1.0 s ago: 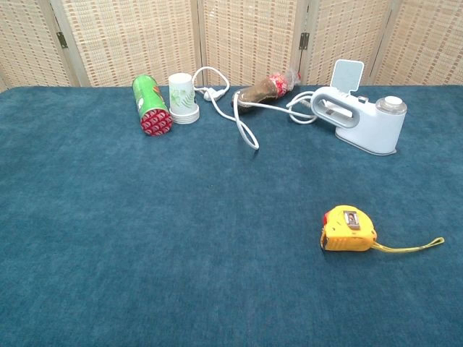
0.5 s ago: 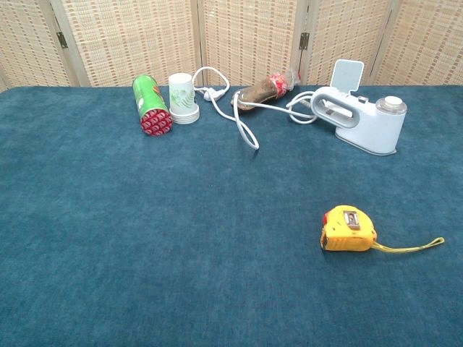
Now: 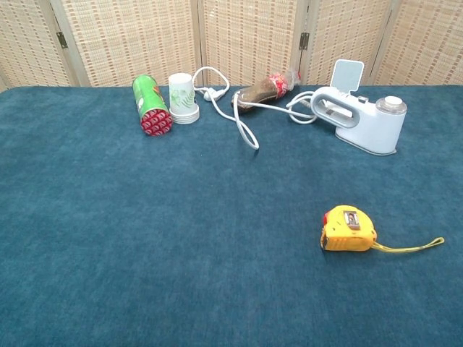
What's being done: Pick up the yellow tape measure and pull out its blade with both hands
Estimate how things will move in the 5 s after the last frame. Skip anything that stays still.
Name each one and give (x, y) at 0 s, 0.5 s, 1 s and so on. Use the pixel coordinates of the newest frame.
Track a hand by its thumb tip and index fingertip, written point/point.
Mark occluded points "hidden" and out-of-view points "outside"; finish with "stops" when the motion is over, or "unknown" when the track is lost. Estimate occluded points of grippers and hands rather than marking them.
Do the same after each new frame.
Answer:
yellow tape measure: (349, 229) (349, 229) (349, 229) (349, 229) (346, 225) (317, 186) (266, 144) (223, 127) (203, 128) (188, 131) (179, 135)
left robot hand: outside outside outside outside outside outside (43, 123)/(49, 54) (94, 125)/(97, 64) (138, 129)/(132, 74) (162, 135)/(154, 82) (160, 135)/(151, 83)
right robot hand: outside (409, 239)/(361, 160) (380, 251)/(334, 186) (364, 253)/(322, 201) (356, 249)/(324, 209) (324, 208)/(299, 170) (271, 164)/(251, 129) (226, 145)/(212, 112) (203, 145)/(195, 112) (187, 147)/(181, 115) (179, 151)/(172, 119)

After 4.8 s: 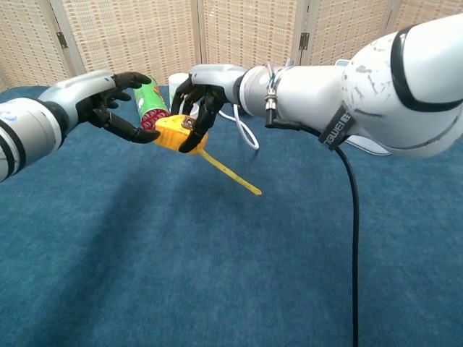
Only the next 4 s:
yellow tape measure: (181, 134) (176, 137) (175, 140) (178, 140) (180, 139) (183, 138) (188, 138) (208, 132) (232, 127)
left robot hand: (159, 134)/(150, 82) (162, 137)/(153, 86) (162, 139)/(153, 88) (153, 138)/(142, 89) (146, 133)/(141, 105) (142, 128)/(141, 122) (135, 126)/(130, 124) (110, 122)/(104, 120) (87, 119)/(79, 116)
right robot hand: (180, 150)/(174, 118) (175, 153)/(169, 121) (174, 157)/(167, 124) (178, 156)/(171, 124) (181, 155)/(174, 123) (184, 155)/(176, 122) (189, 154)/(182, 121) (212, 149)/(203, 116) (239, 143)/(227, 111)

